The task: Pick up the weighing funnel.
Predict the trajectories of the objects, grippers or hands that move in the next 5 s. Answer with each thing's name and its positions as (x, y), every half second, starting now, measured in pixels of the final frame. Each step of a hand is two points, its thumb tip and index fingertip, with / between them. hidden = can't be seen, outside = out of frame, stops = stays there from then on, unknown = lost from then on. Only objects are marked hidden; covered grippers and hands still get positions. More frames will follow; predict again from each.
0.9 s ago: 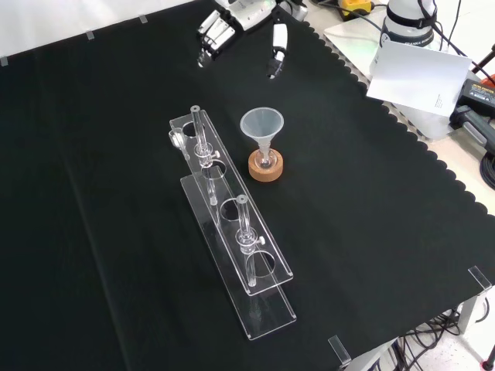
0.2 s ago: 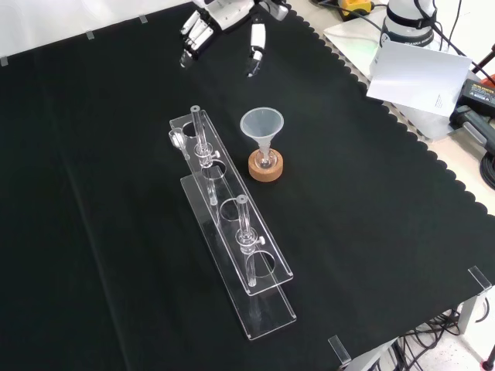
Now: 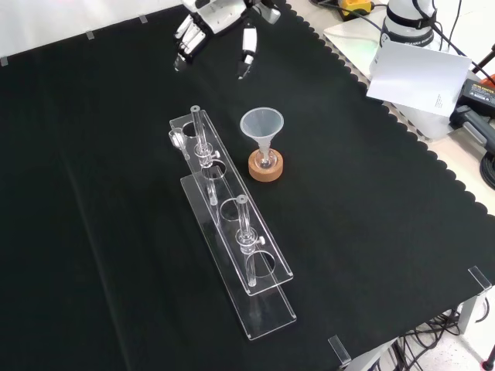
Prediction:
white five-fingered robot hand: (239, 77)/(178, 70) (223, 91)/(165, 86) (212, 105)/(157, 105) (209, 121)/(156, 124) (209, 126)/(158, 131) (207, 131)/(157, 136) (204, 132)/(155, 136) (202, 135)/(155, 140) (201, 136)/(155, 141) (201, 137)/(156, 143) (197, 138)/(166, 143)

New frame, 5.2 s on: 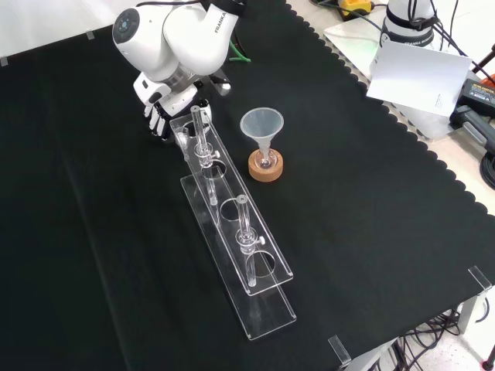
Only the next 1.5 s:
small clear glass weighing funnel: (183, 142) (184, 142) (183, 141) (177, 131)
white five-fingered robot hand: (195, 138)/(172, 143) (193, 138)/(175, 142) (192, 138)/(174, 143) (186, 128)/(169, 132)

